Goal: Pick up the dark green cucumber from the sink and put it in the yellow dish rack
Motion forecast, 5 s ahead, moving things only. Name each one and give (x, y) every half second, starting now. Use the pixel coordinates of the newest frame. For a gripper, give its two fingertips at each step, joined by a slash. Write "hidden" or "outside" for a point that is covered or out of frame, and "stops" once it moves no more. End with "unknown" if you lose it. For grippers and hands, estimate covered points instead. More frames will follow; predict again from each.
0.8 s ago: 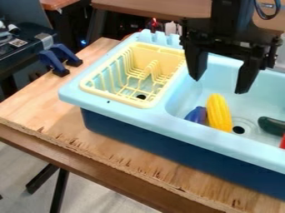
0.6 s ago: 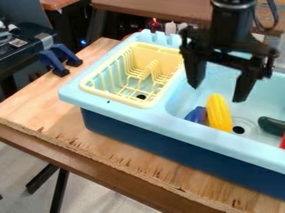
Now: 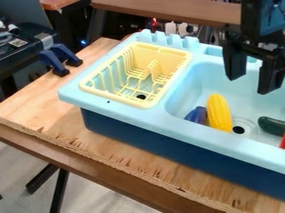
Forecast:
dark green cucumber: (274, 126) (274, 126) (274, 126) (274, 126) hidden hidden hidden (258, 80) (198, 73) (140, 70) (103, 71)
black robot gripper: (233, 79)/(265, 93) (232, 93)/(253, 108) (238, 99)/(251, 114) (256, 108)/(266, 122) (267, 126)/(275, 144) (263, 126)/(271, 140) (259, 127)/(268, 139) (252, 97)/(265, 109) (190, 80)/(206, 92) (131, 80)/(149, 90) (95, 83)/(112, 88)

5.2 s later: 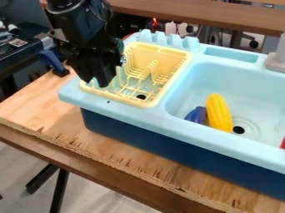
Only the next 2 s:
dark green cucumber: (95, 70) (106, 78) (113, 82) (121, 84) (128, 86)
black robot gripper: (88, 82)/(104, 87) (100, 89)/(115, 93) (107, 86)/(125, 90) (113, 81)/(135, 86) (119, 77)/(145, 82)

